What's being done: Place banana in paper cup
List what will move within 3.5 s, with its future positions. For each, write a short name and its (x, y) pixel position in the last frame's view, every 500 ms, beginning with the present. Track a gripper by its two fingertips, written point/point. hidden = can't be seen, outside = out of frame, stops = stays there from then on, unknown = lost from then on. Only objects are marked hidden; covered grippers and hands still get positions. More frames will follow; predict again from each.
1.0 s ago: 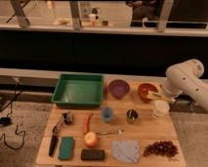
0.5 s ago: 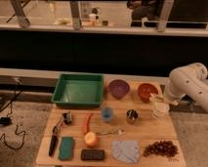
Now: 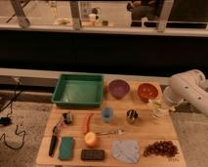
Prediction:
peeled banana: (161, 105) (160, 103) (160, 101) (161, 101) (161, 101) (161, 102) (161, 104) (161, 104)
white robot gripper: (163, 103)/(163, 108) (162, 101)/(162, 105) (162, 99)/(162, 104) (163, 99)/(163, 103) (163, 99)/(163, 104) (162, 98)/(164, 104) (161, 95)/(165, 105) (161, 94)/(165, 105)

